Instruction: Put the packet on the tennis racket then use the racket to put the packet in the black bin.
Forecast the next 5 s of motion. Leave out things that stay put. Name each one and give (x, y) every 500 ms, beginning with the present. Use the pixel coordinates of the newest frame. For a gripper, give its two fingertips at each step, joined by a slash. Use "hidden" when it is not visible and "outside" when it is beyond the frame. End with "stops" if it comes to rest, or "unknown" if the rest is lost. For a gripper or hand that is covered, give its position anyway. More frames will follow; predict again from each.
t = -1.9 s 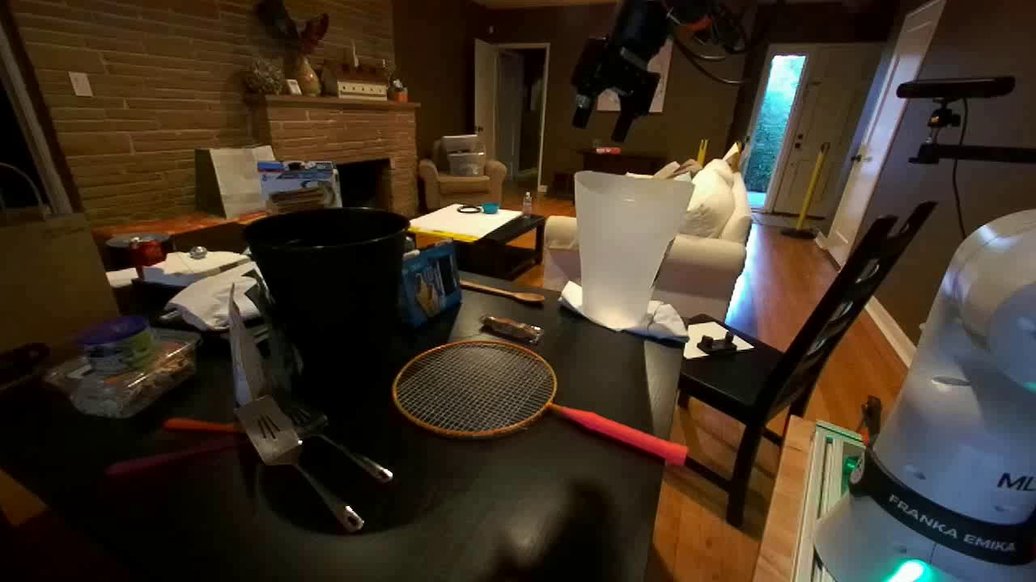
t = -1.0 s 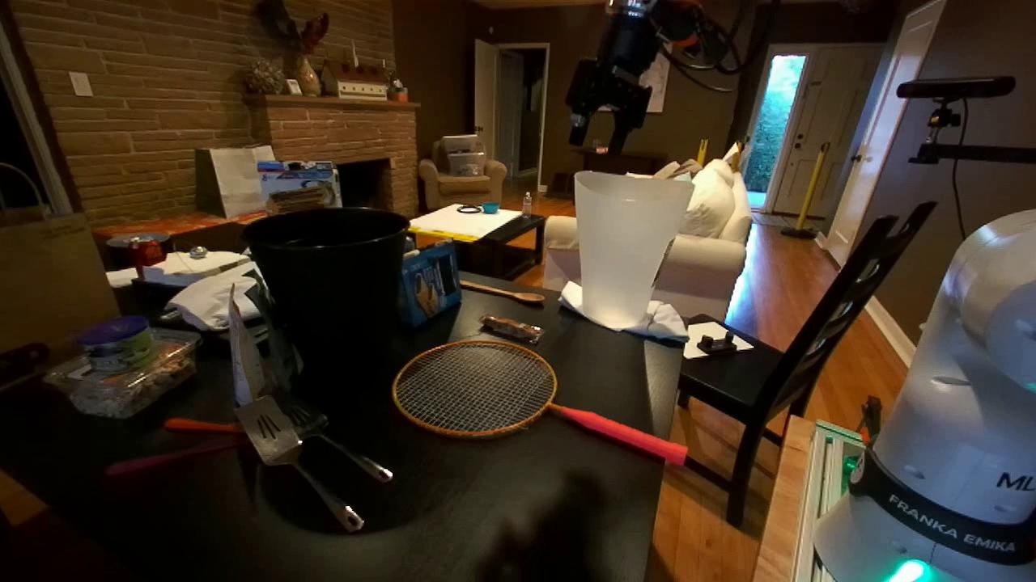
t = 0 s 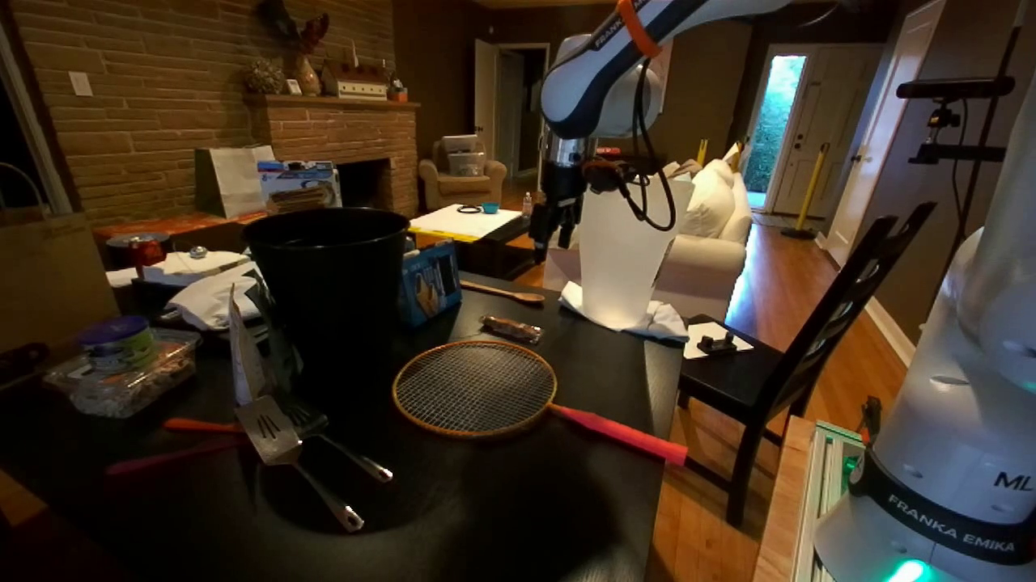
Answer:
gripper: (564, 247)/(542, 259) (562, 258)/(542, 272) (544, 281)/(529, 299) (530, 285)/(515, 304) (539, 267)/(520, 286) (528, 240)/(510, 260) (511, 233)/(497, 255) (505, 261)/(493, 284) (516, 287)/(504, 309) (522, 301)/(509, 321) (519, 312)/(506, 327)

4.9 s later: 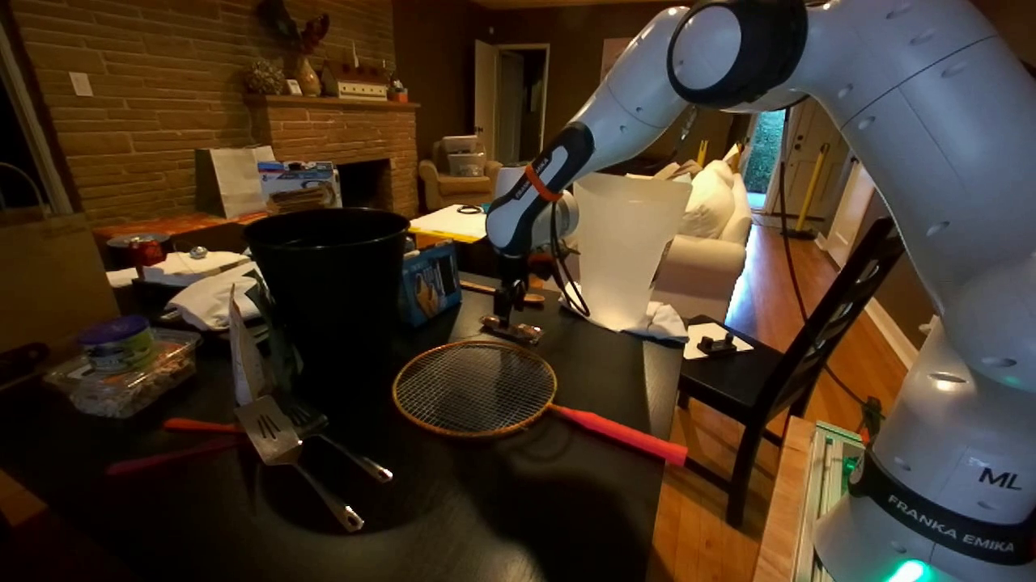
brown snack packet: (512, 330) (511, 331) (508, 330) (504, 323) (506, 327) (509, 349) (507, 368) (509, 380) stops
gripper: (520, 309)/(506, 325) (515, 323)/(508, 331) (513, 324)/(508, 329) (505, 318)/(499, 323) (510, 323)/(504, 326) (515, 348)/(509, 351) (514, 363)/(508, 366) (521, 363)/(506, 373) (550, 365)/(534, 377) (577, 363)/(563, 377) (581, 365)/(566, 380)

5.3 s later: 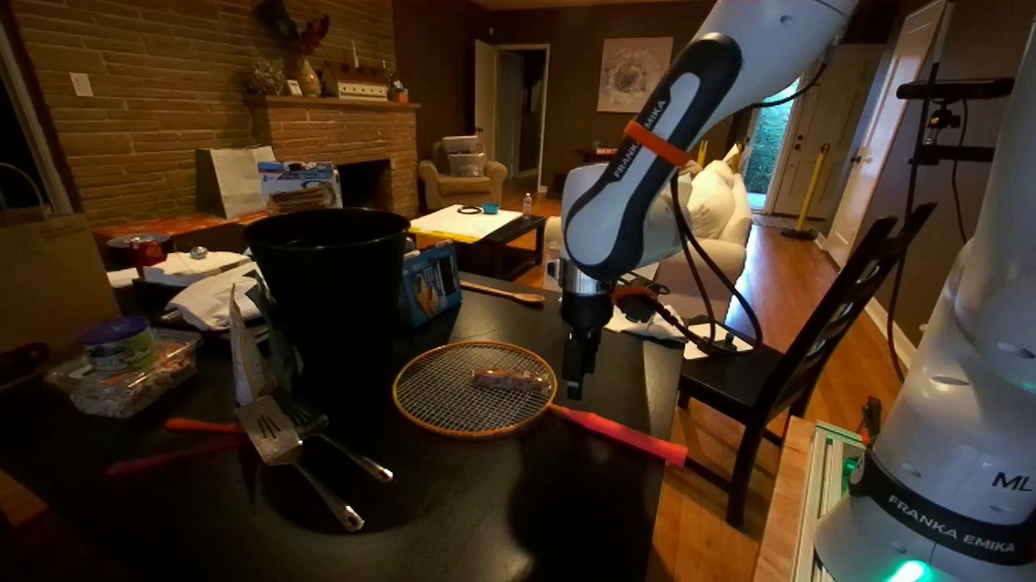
gripper: (588, 371)/(575, 395) (595, 374)/(583, 403) (602, 384)/(589, 408) (616, 412)/(607, 436) (618, 426)/(612, 451) (617, 429)/(614, 447) (618, 430)/(616, 440) (617, 428)/(615, 438) (624, 414)/(621, 423) (619, 396)/(616, 405) (614, 381)/(610, 390)

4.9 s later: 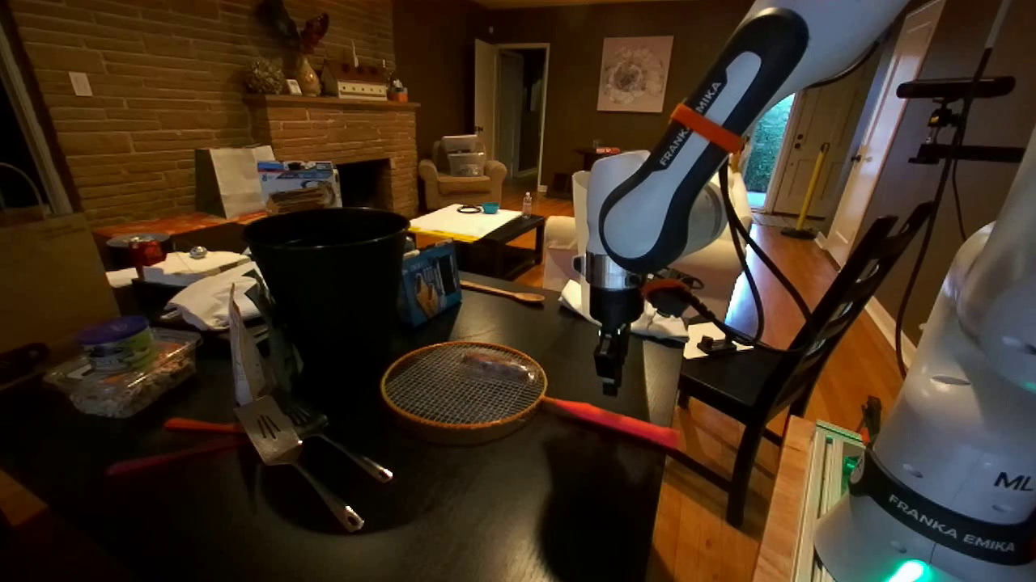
brown snack packet: (499, 369) (499, 369) (499, 369) (499, 369) (499, 369) (492, 369) (482, 365) (481, 362) (480, 359) (482, 356) (493, 359)
gripper: (615, 384)/(611, 393) (615, 381)/(611, 390) (601, 375)/(593, 400) (579, 384)/(572, 416) (558, 391)/(551, 422) (545, 396)/(541, 416) (539, 402)/(539, 406) (542, 403)/(541, 406) (544, 398)/(544, 401) (544, 381)/(543, 384) (554, 395)/(553, 399)

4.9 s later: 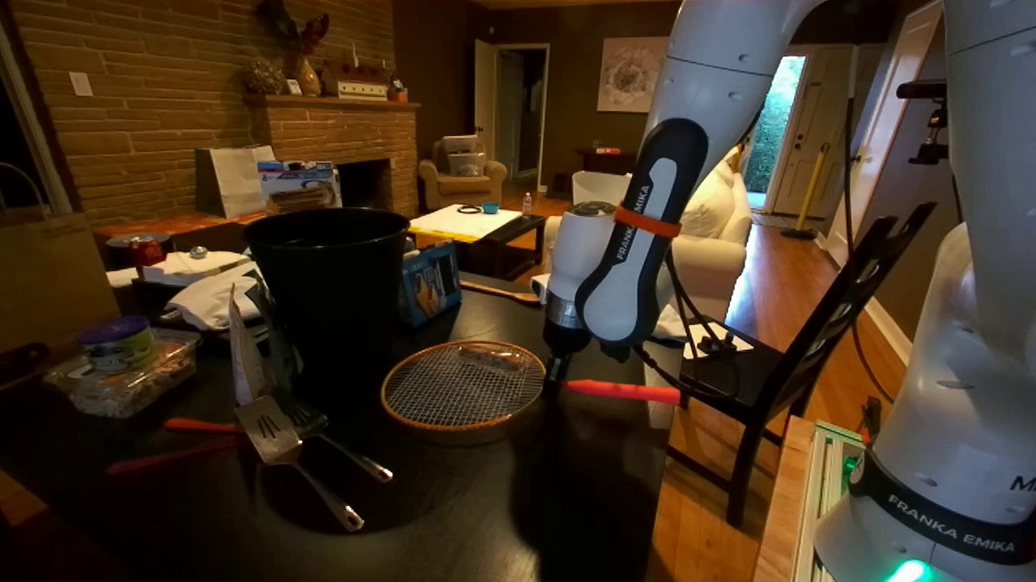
brown snack packet: (492, 359) (497, 362) (495, 362) (495, 356) (492, 346) (503, 322) (507, 293) (508, 264) (507, 249) (502, 232) (505, 228)
orange racket with pink handle: (489, 386) (492, 394) (491, 393) (490, 388) (489, 375) (502, 350) (507, 318) (508, 289) (507, 275) (501, 258) (507, 251)
gripper: (553, 392)/(552, 395) (556, 400)/(553, 408) (556, 393)/(550, 408) (552, 394)/(550, 398) (549, 383)/(548, 387) (562, 352)/(561, 356) (569, 322)/(567, 326) (570, 285)/(568, 289) (569, 279)/(567, 282) (563, 260)/(562, 264) (571, 249)/(569, 252)

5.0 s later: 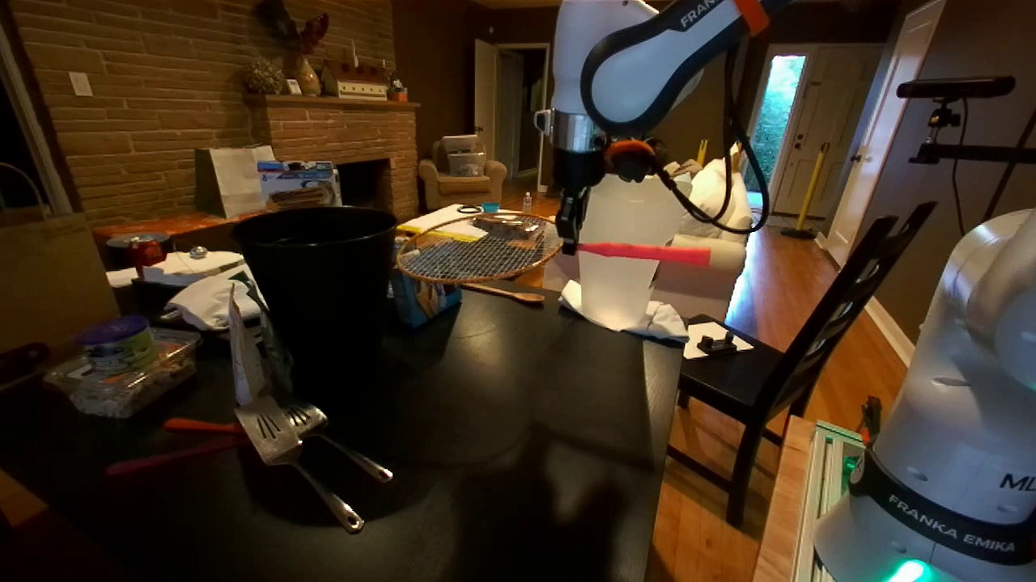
brown snack packet: (505, 228) (498, 209) (493, 184) (470, 177) (416, 186) (343, 227) hidden hidden hidden hidden hidden
orange racket with pink handle: (507, 251) (509, 228) (513, 202) (499, 186) (471, 178) (450, 185) (443, 185) (444, 172) (471, 172) (520, 209) (557, 266)
gripper: (571, 249)/(569, 252) (572, 228)/(571, 231) (580, 202)/(578, 205) (568, 183)/(567, 185) (536, 173)/(535, 176) (510, 178)/(509, 181) (500, 186)/(499, 189) (497, 164)/(495, 167) (536, 168)/(534, 171) (590, 203)/(589, 206) (628, 255)/(627, 258)

